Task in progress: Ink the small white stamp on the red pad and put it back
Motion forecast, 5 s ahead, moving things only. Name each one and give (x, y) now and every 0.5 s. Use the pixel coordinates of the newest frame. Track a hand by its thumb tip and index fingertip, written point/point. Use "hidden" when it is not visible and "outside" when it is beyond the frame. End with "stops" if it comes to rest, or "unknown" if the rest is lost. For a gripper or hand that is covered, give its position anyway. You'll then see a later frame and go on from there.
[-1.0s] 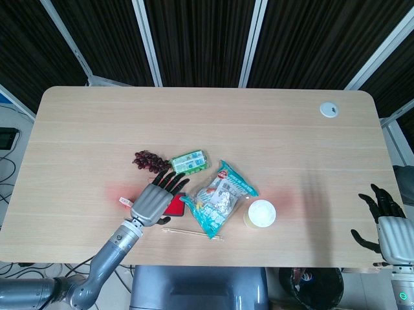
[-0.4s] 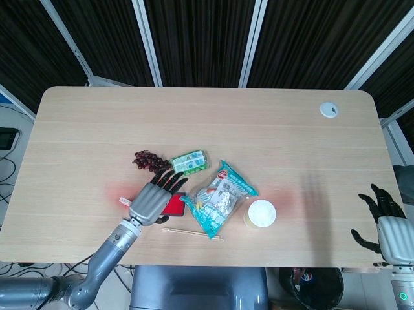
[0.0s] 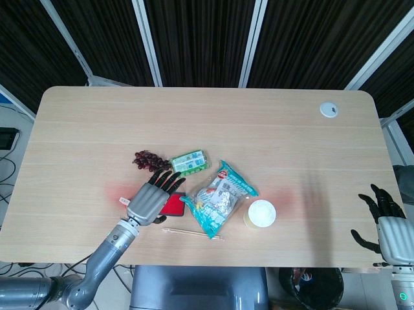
small white stamp: (127, 203) hidden (127, 203) (127, 203) (127, 203) (127, 203) (127, 203) (128, 204) (128, 204) (129, 203) (137, 202)
left robot hand: (166, 218)/(185, 179) (149, 213)/(167, 175) (118, 205)/(132, 171) (114, 208)/(124, 185) (117, 210)/(126, 191) (122, 209)/(130, 194) (124, 208)/(130, 197) (124, 208)/(129, 199) (126, 209)/(130, 200) (128, 207)/(131, 199) (137, 206)/(139, 198)

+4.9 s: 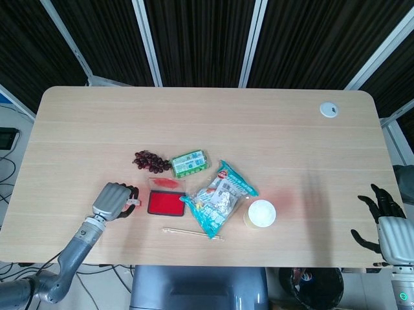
small white stamp: (134, 202) (151, 203) (158, 202) (158, 203) (157, 202) (157, 201) (157, 203) (140, 197) (127, 201) stops
left robot hand: (133, 206)/(135, 198) (151, 207)/(153, 199) (158, 205)/(160, 198) (158, 206)/(160, 199) (158, 205)/(159, 198) (158, 205)/(159, 197) (157, 206)/(159, 198) (140, 201)/(142, 193) (127, 204)/(129, 196) stops

